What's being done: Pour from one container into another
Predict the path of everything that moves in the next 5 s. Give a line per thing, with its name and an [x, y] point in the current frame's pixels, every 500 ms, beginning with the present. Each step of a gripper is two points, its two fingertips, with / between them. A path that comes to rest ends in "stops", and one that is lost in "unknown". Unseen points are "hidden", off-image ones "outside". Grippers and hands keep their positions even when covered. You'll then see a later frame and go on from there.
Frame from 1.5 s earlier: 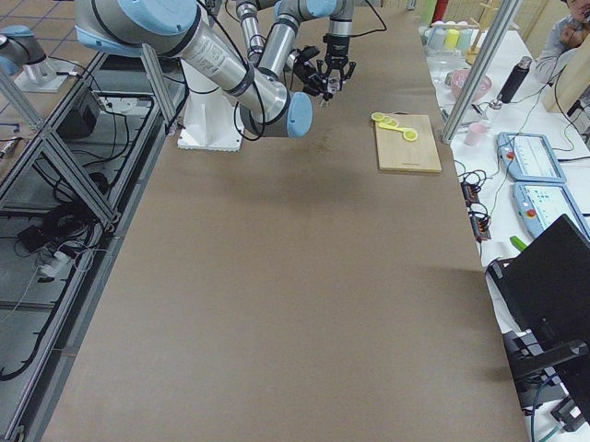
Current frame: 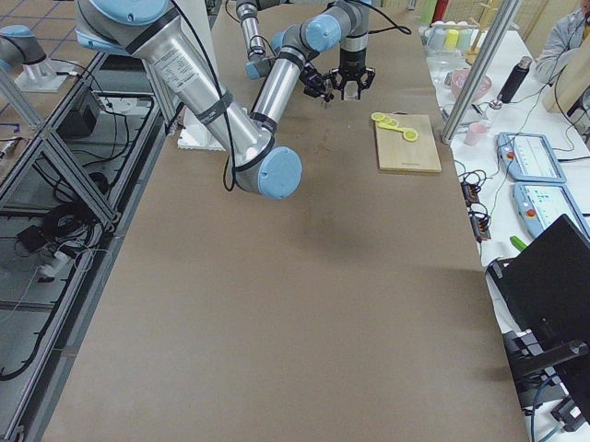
clear glass cup: [351, 91] [352, 106] [352, 120] hidden hidden hidden hidden hidden hidden hidden hidden
metal jigger: [325, 96] hidden hidden hidden [348, 73] [346, 66] [342, 54] [339, 52] stops
robot's left gripper: [333, 99]/[329, 102] [335, 98]/[332, 100] [338, 95]/[335, 97] [342, 89]/[339, 92] [348, 81]/[346, 84] [352, 72]/[349, 75] [347, 57]/[345, 60] [340, 55]/[339, 57] [341, 53]/[340, 55] stops
robot's right gripper: [343, 99]/[357, 99] [348, 113]/[363, 113] [348, 125]/[362, 127] [343, 143]/[357, 146] [341, 164]/[355, 167] [337, 188]/[350, 191] [335, 201]/[348, 203] [339, 196]/[352, 198] stops

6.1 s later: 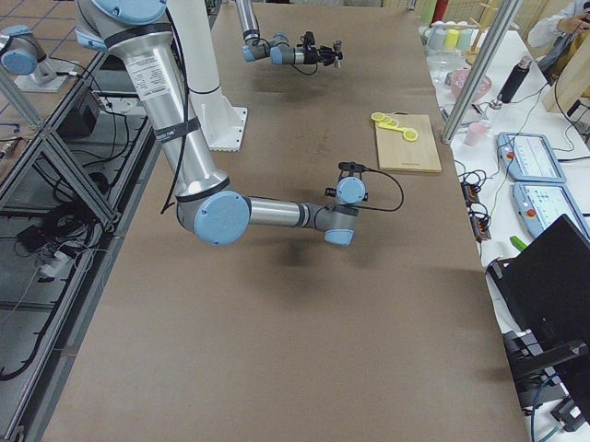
metal jigger: [337, 53] [331, 57] [325, 61] [323, 62] [321, 64] [319, 70] stops
robot's left gripper: [341, 56]/[341, 58] [334, 60]/[334, 62] [330, 62]/[331, 64] [327, 65]/[327, 67] [326, 65]/[326, 68] [325, 66]/[325, 70] [323, 65]/[324, 71] [321, 63]/[322, 72] [318, 59]/[318, 70] [313, 52]/[313, 62] [313, 38]/[312, 49]
robot's right gripper: [335, 194]/[358, 197] [340, 184]/[363, 187] [352, 173]/[377, 179] [371, 176]/[395, 188] [385, 201]/[406, 218] [387, 226]/[405, 248] [383, 257]/[395, 284] [361, 292]/[364, 324] [333, 303]/[332, 337] stops

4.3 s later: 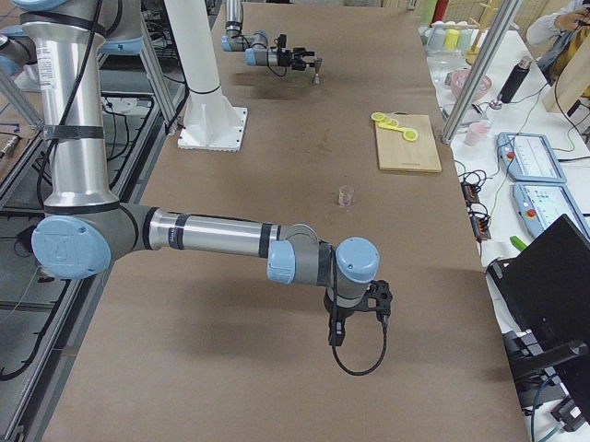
robot's left gripper: [314, 55]/[314, 66] [313, 45]/[312, 55] [313, 34]/[313, 44] [321, 35]/[319, 48] [349, 38]/[345, 53] [377, 40]/[372, 55] [383, 27]/[380, 37] [358, 18]/[358, 25] [331, 6]/[331, 13] outside/[319, 4] outside
robot's right gripper: [334, 305]/[333, 338] [335, 304]/[335, 337] [336, 302]/[337, 335] [336, 300]/[338, 333] [336, 300]/[337, 333] [337, 298]/[338, 331] [337, 296]/[339, 329] [337, 295]/[339, 328] [334, 297]/[336, 330] [331, 292]/[333, 325] [323, 293]/[324, 326]

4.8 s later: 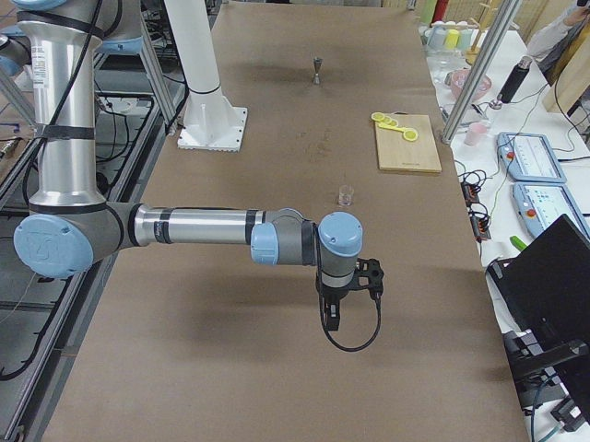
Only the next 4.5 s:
robot's right gripper: [328, 292]/[329, 325] [318, 290]/[318, 323] [316, 284]/[316, 316] [312, 288]/[313, 321] [311, 292]/[313, 326] [315, 291]/[315, 325] [315, 293]/[315, 326] [319, 292]/[319, 326] stops

